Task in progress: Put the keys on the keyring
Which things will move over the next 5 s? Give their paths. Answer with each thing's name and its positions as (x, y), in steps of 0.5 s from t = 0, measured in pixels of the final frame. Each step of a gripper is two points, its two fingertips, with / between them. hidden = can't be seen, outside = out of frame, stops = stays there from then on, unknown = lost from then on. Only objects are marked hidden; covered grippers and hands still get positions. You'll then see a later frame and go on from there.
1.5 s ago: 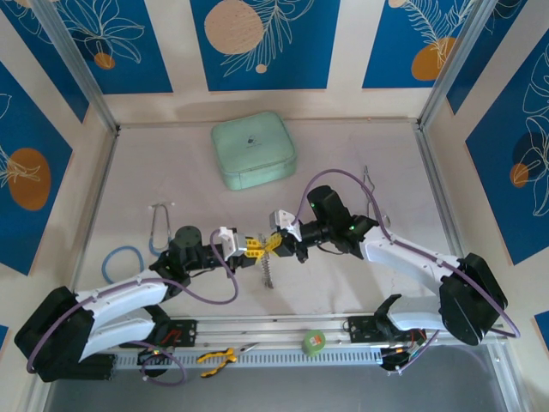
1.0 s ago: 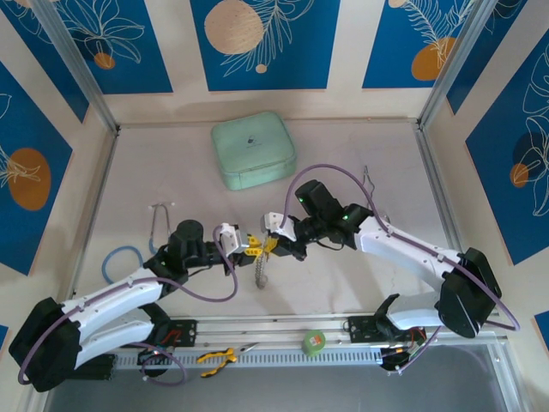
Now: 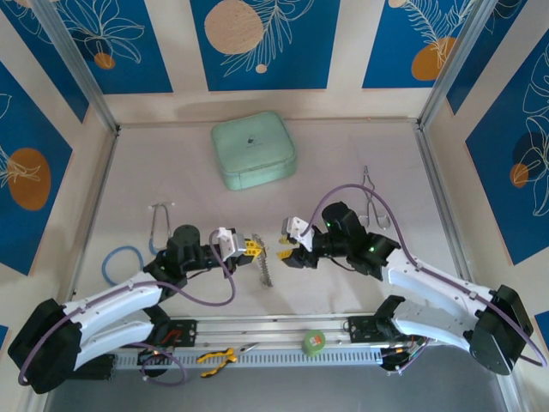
robot's right gripper: (279, 253)/(281, 242) (281, 242)/(285, 237) (274, 249)/(278, 242) (276, 252)/(277, 241) (271, 249)/(271, 241) (268, 248)/(268, 242) (269, 247)/(269, 247) (267, 251)/(267, 245) (266, 248)/(266, 241) (266, 247)/(266, 246) (264, 246)/(264, 246)

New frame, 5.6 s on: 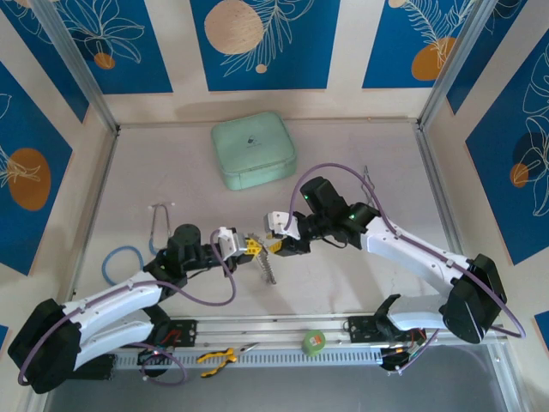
robot's right gripper: (270, 249)/(269, 239) (265, 250)/(264, 244) (266, 248)/(266, 248) (266, 249)/(265, 248) (270, 247)/(269, 239) (269, 251)/(269, 244) (266, 252)/(266, 250) (273, 258)/(273, 247) (270, 262)/(270, 251) (265, 258)/(265, 251) (272, 252)/(272, 251)

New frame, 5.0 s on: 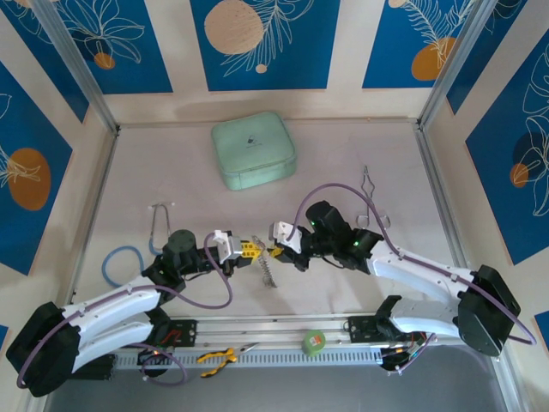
metal keyring plate with small rings: (265, 262) (263, 262) (264, 262) (265, 262) (246, 256) (229, 248) (263, 250) (268, 250) stops
robot's left gripper: (260, 250)/(260, 251) (260, 250)/(260, 251) (260, 252)/(260, 252) (253, 229)/(262, 257) (157, 195)/(192, 198) (159, 198)/(194, 197) (161, 199)/(197, 197) (170, 201)/(206, 202) (148, 203)/(182, 200) (160, 204)/(190, 204) (160, 196)/(190, 197)
robot's right gripper: (272, 252)/(272, 252) (271, 251)/(271, 250) (271, 247)/(271, 247) (276, 242)/(276, 242) (236, 232)/(236, 232) (254, 229)/(254, 229) (306, 244)/(306, 244) (326, 252)/(330, 236) (341, 207)/(369, 199) (342, 199)/(368, 194) (344, 192)/(371, 189)

